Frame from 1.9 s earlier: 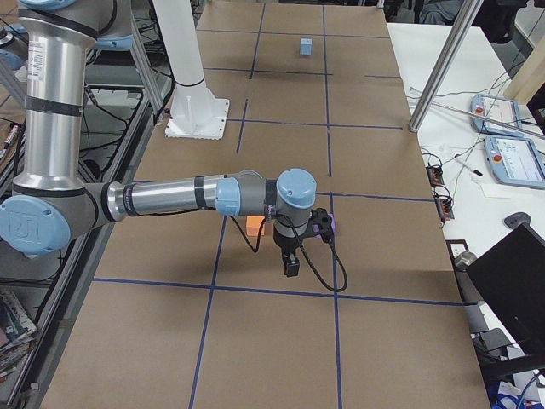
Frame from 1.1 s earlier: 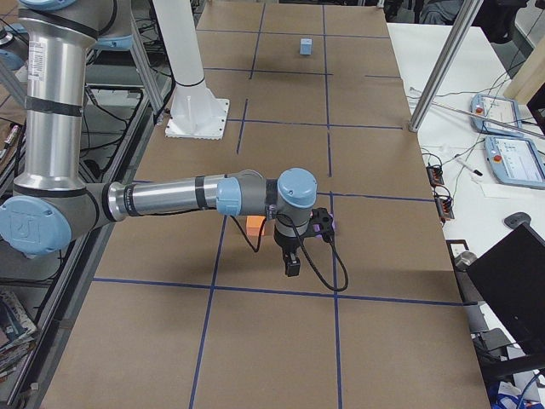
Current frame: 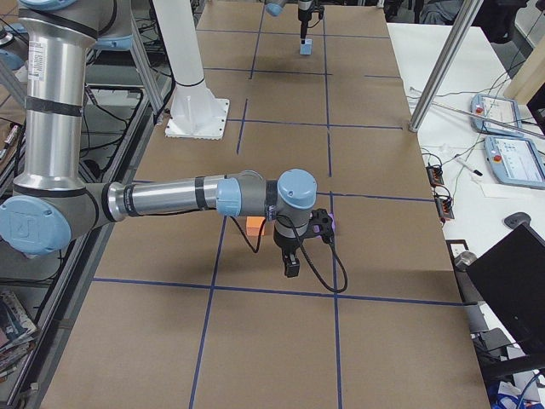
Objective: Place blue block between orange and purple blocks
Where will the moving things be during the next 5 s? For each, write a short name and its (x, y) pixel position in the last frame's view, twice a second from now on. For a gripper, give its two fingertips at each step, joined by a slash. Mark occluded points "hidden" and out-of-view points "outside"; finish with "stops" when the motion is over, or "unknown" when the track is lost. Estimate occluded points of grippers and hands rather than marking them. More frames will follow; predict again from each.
light blue block: (306, 47) (306, 47) (310, 45) (314, 48) (314, 64) (303, 98) (301, 109) (300, 117) stops
left gripper: (291, 277)/(292, 272) (291, 277)/(292, 272) (291, 277)/(292, 272) (291, 277)/(292, 271) (291, 276)/(292, 271) (291, 278)/(292, 273) (291, 278)/(292, 273) (292, 276)/(293, 271) (299, 263)/(300, 257) (307, 250)/(307, 244) (311, 228)/(311, 222)
right gripper: (303, 44)/(303, 40) (304, 50)/(304, 45) (308, 50)/(308, 45) (312, 53)/(312, 48) (311, 69)/(312, 63) (300, 103)/(300, 97) (299, 114)/(299, 108) (299, 118)/(299, 112) (306, 88)/(306, 83) (313, 58)/(313, 54) (318, 37)/(318, 33)

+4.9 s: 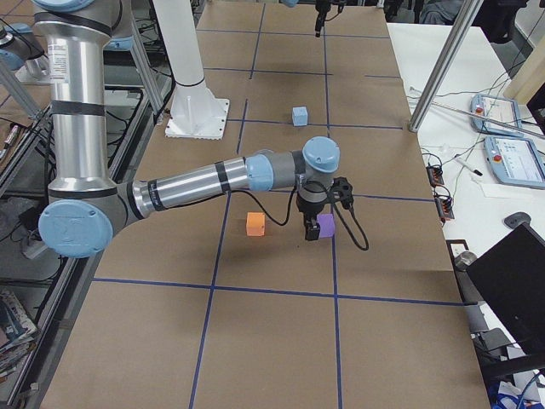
light blue block: (300, 117) (300, 117) (300, 117) (300, 117) (300, 117) (300, 117) (303, 116) (307, 116) (311, 127) (311, 167) (307, 196)
left gripper: (312, 240)/(312, 234) (310, 198)/(310, 193) (307, 156)/(307, 151) (305, 119)/(305, 115) (303, 120)/(303, 115) (301, 120)/(301, 115) (303, 120)/(303, 115) (308, 119)/(308, 114) (312, 130)/(312, 125) (313, 172)/(313, 165) (309, 201)/(308, 194)

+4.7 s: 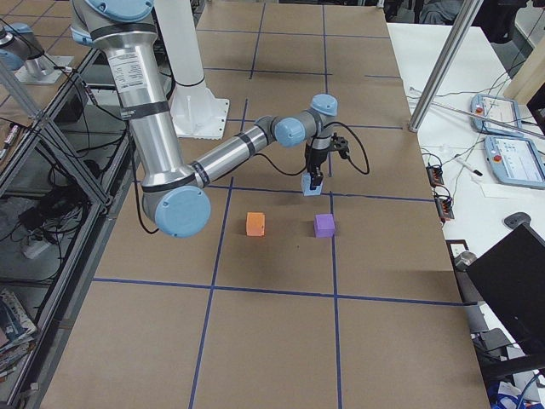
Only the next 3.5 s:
light blue block: (311, 185) (303, 204) (293, 218) (291, 219) (288, 221) (288, 221) (288, 221) hidden
left gripper: (313, 189)/(313, 182) (305, 209)/(304, 202) (293, 223)/(294, 216) (292, 224)/(292, 218) (290, 225)/(290, 218) (293, 254)/(294, 248) (295, 275)/(296, 270) (290, 278)/(291, 272)

